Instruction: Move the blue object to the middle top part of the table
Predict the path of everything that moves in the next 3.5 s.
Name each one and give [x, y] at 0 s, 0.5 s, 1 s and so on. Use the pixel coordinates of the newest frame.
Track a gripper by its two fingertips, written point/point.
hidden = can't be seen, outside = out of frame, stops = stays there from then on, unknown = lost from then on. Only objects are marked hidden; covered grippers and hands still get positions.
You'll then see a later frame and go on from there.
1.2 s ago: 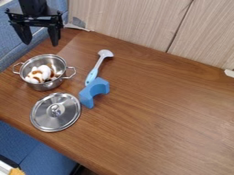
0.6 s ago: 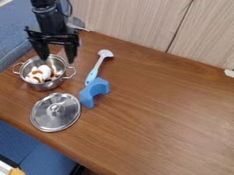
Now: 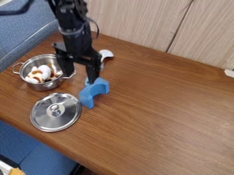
blue arch block: [94, 92] [94, 93] [92, 93] [93, 84] [116, 56] [136, 49] [150, 59] [162, 66]
black robot gripper: [68, 76]/[92, 83] [75, 90]/[93, 97] [79, 92]/[92, 97] [81, 84]/[93, 90] [103, 58]/[117, 62] [123, 52]/[137, 56] [138, 62]/[152, 65] [150, 70]/[163, 72]

